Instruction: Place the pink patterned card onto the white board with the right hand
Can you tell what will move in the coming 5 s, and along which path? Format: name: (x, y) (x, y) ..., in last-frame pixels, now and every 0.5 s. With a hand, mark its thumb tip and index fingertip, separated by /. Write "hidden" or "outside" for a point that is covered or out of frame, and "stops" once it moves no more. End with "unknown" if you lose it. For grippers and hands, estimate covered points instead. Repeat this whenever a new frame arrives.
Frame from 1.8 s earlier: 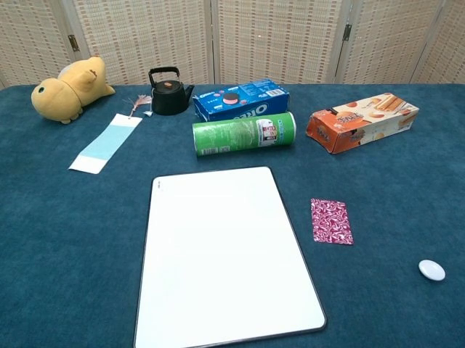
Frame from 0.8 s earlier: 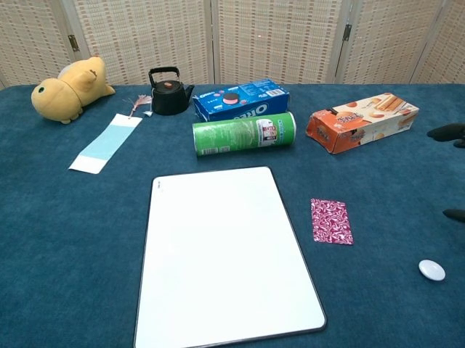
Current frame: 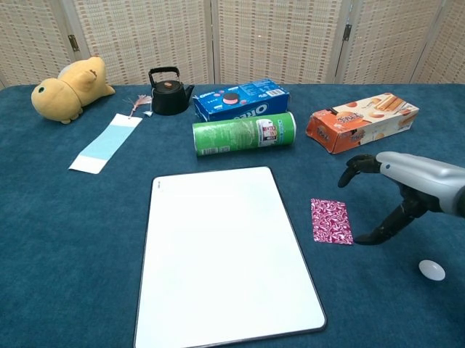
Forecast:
pink patterned card: (331, 221) (331, 221) (331, 221) (331, 220) (331, 220) (331, 220) (332, 222) (326, 216) (275, 196) (234, 229) (234, 229)
right robot hand: (356, 240)/(341, 184) (347, 244)/(334, 189) (342, 245)/(330, 193) (339, 245)/(327, 196) (336, 245)/(325, 196) (336, 246)/(326, 198) (339, 245)/(328, 199) (336, 236)/(325, 194) (286, 216)/(272, 173) (251, 233)/(230, 161) (318, 243)/(293, 184)

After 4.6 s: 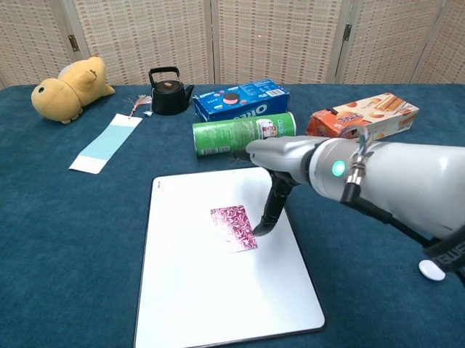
round white magnet: (432, 270) (432, 270) (432, 270) (432, 270) (430, 269) (430, 270) (428, 267) (370, 226) (284, 219) (243, 223) (240, 225)
right robot hand: (256, 232)/(232, 159) (333, 246)/(308, 190) (415, 265)/(386, 221) (438, 283)/(413, 244) (440, 285)/(422, 256) (439, 283)/(424, 259) (435, 279)/(422, 257) (378, 238)/(366, 216) (291, 230)/(281, 209) (250, 230)/(240, 211) (255, 213)/(236, 184)

